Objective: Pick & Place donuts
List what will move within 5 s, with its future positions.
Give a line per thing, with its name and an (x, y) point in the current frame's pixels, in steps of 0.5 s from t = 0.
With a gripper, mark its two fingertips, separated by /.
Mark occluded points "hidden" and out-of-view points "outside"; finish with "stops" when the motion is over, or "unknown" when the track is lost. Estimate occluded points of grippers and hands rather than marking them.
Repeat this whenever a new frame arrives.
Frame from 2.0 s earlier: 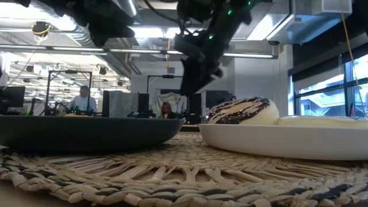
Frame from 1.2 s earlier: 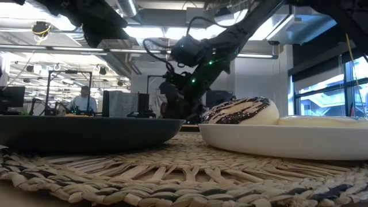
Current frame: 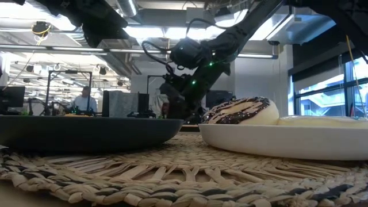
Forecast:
pink-frosted donut: hidden (190, 97) (266, 68) (304, 84) (313, 100) (315, 108) (316, 109) (319, 109) stops
robot's left gripper: (129, 36)/(127, 26) (129, 36)/(127, 27) (129, 36)/(127, 27) (130, 38)/(129, 29) (130, 38)/(130, 30) (130, 38)/(130, 30) (130, 38)/(130, 30) (130, 38)/(129, 29) (126, 3)/outside (104, 6)/outside (84, 10)/outside
robot's right gripper: (165, 127)/(167, 128) (195, 94)/(195, 94) (273, 65)/(273, 65) (305, 93)/(305, 93) (313, 105)/(313, 105) (311, 110)/(310, 112) (317, 110)/(310, 120) (320, 100)/(312, 110) (293, 52)/(285, 62) (292, 66)/(286, 74) (301, 46)/(293, 56)

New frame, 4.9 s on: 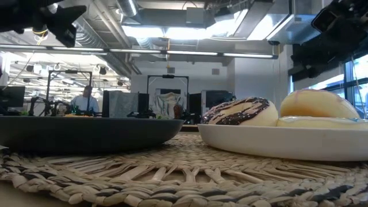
robot's left gripper: (86, 7)/outside (86, 26)/(77, 14) (90, 33)/(83, 23) (93, 42)/(88, 33) (93, 44)/(87, 36) stops
robot's right gripper: (300, 49)/(291, 59) (309, 37)/(299, 47) (304, 34)/(296, 44) (287, 50)/(284, 56) (286, 52)/(284, 56) stops

